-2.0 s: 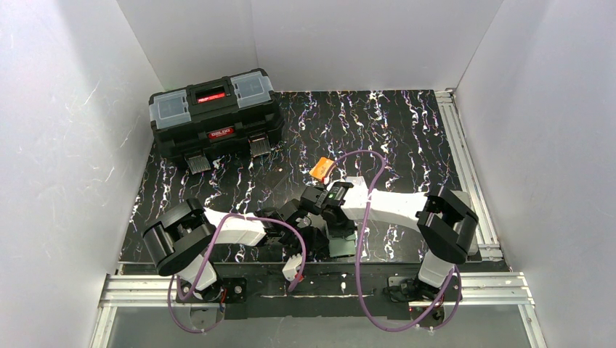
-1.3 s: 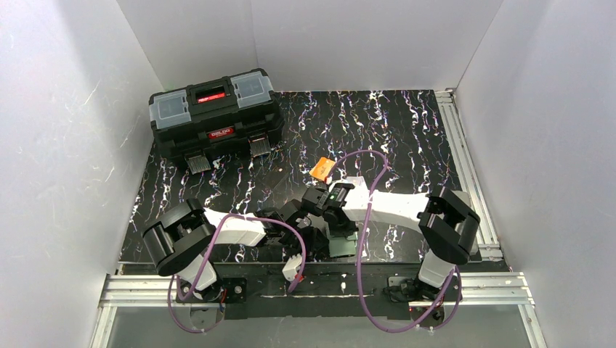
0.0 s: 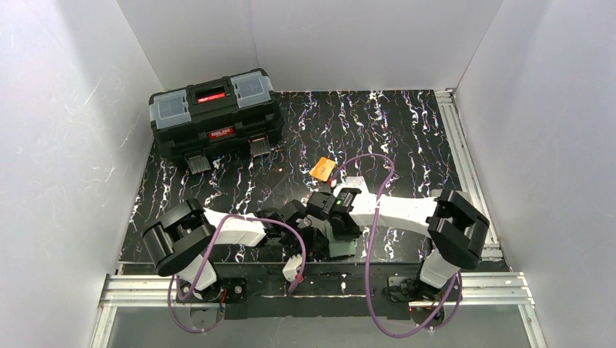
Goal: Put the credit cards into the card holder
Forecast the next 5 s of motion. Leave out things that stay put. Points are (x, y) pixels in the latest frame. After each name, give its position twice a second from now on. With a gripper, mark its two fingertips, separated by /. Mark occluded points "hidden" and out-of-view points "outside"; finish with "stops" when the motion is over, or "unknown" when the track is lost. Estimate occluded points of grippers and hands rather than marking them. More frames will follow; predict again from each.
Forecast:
green card holder: (342, 243) (342, 243) (342, 243) (342, 243) (342, 243) (342, 243) (342, 243) (342, 243) (342, 243) (341, 243) (322, 247)
robot's left gripper: (329, 246)/(327, 247) (329, 247)/(327, 247) (329, 247)/(327, 248) (329, 248)/(327, 248) (329, 248)/(327, 248) (329, 248)/(327, 248) (329, 248)/(327, 248) (328, 250)/(326, 250) (327, 252)/(325, 252) (304, 253)/(301, 254) (279, 232)/(275, 236)
robot's right gripper: (346, 237)/(352, 237) (350, 235)/(351, 235) (349, 236)/(349, 236) (345, 236)/(345, 236) (346, 237)/(346, 237) (346, 238)/(346, 238) (345, 238)/(345, 238) (345, 239)/(345, 239) (345, 240)/(345, 240) (343, 244)/(350, 239) (318, 247)/(342, 235)

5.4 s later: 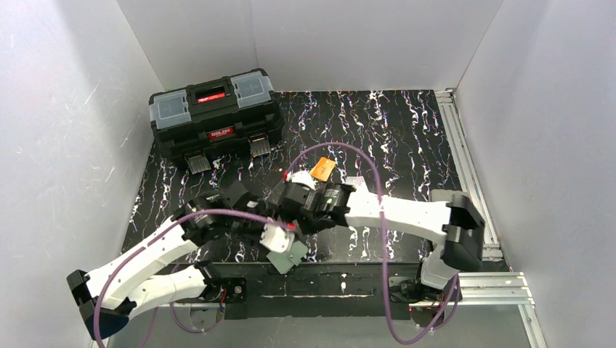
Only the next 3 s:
robot's left gripper: (275, 211)/(267, 230) (250, 152)/(265, 178) (237, 170)/(257, 185) (226, 175)/(247, 184) (225, 172)/(247, 180) (222, 177)/(245, 185) (221, 171)/(244, 178)
robot's right gripper: (294, 233)/(321, 222) (338, 178)/(367, 178) (402, 176)/(430, 185) (414, 168)/(440, 177) (412, 171)/(438, 179) (413, 164)/(439, 171) (412, 165)/(438, 171)

